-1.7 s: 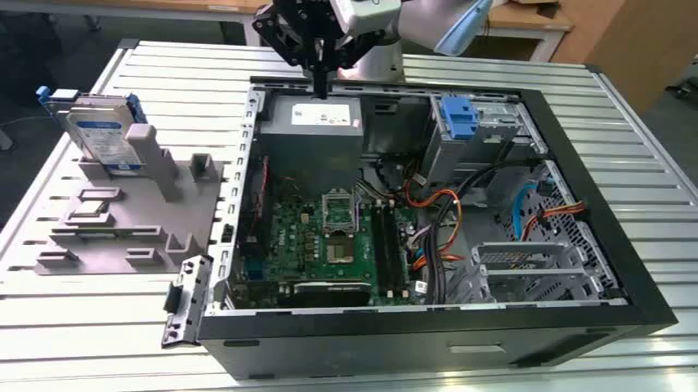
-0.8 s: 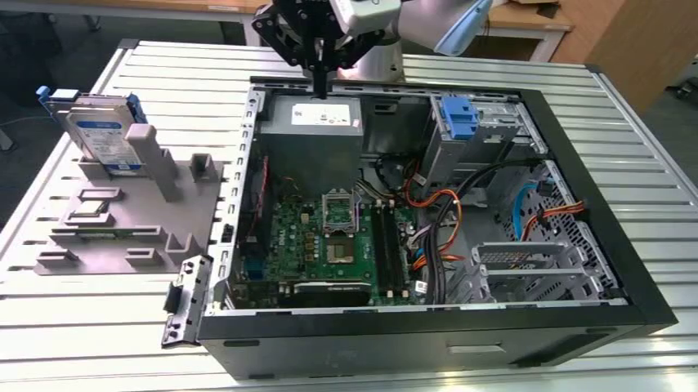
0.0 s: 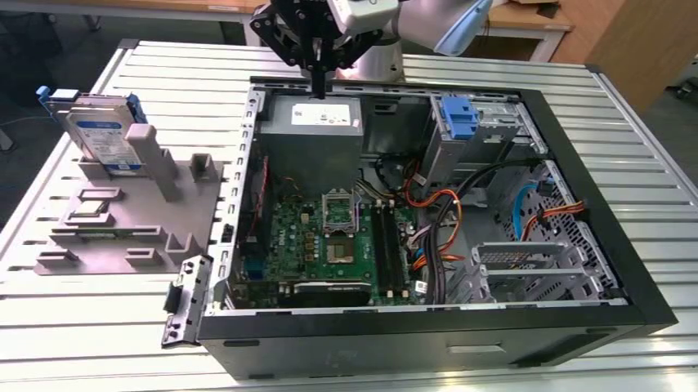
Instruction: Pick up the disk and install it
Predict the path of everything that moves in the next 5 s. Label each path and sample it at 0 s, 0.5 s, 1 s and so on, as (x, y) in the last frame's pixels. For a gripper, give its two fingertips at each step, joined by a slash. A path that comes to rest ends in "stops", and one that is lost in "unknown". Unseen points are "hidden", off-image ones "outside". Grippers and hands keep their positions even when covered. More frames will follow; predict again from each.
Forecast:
gripper: (321, 94)/(321, 94) (320, 94)/(320, 94) (319, 94)/(319, 94) (318, 94)/(318, 94) (317, 94)/(317, 94) (313, 94)/(313, 94) (309, 94)/(309, 94) (307, 94)/(307, 94) stops

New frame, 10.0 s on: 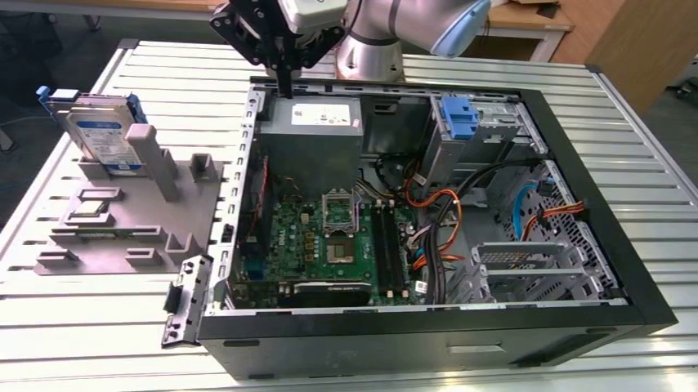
gripper: (289, 94)/(289, 94) (288, 94)/(288, 94) (287, 94)/(287, 94) (281, 94)/(281, 94) (281, 94)/(281, 94) (280, 94)/(280, 94) (279, 95)/(279, 94) stops

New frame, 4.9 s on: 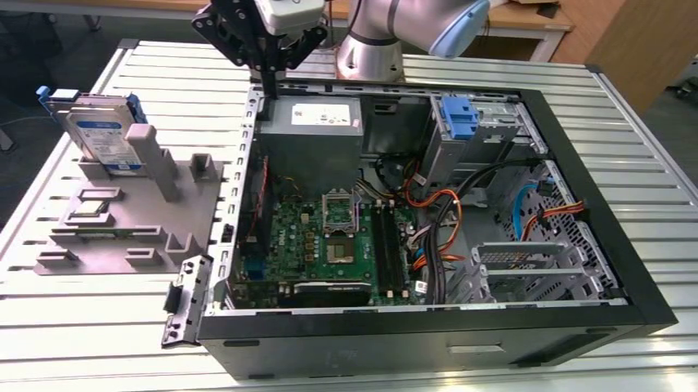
gripper: (274, 95)/(274, 95) (273, 95)/(273, 95) (272, 95)/(272, 95) (271, 95)/(271, 95) (270, 95)/(270, 95) (270, 95)/(269, 95) (266, 95)/(266, 95) (264, 95)/(263, 95) (260, 95)/(260, 95) (255, 95)/(255, 95) (252, 95)/(252, 95)

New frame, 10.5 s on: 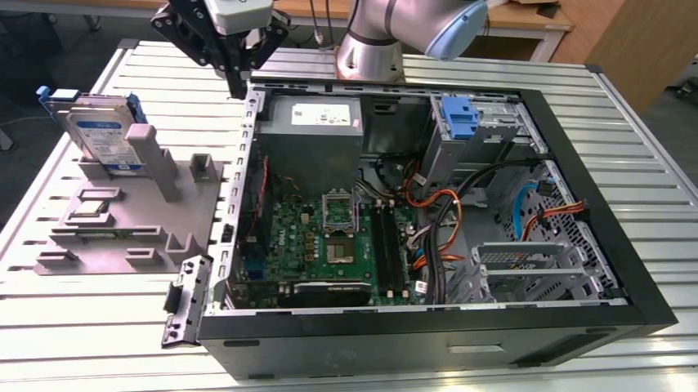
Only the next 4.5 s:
gripper: (242, 94)/(242, 94) (241, 94)/(241, 94) (239, 94)/(239, 94) (237, 94)/(237, 94) (234, 94)/(234, 94) (229, 94)/(229, 94) (222, 94)/(222, 94) (217, 95)/(217, 95) stops

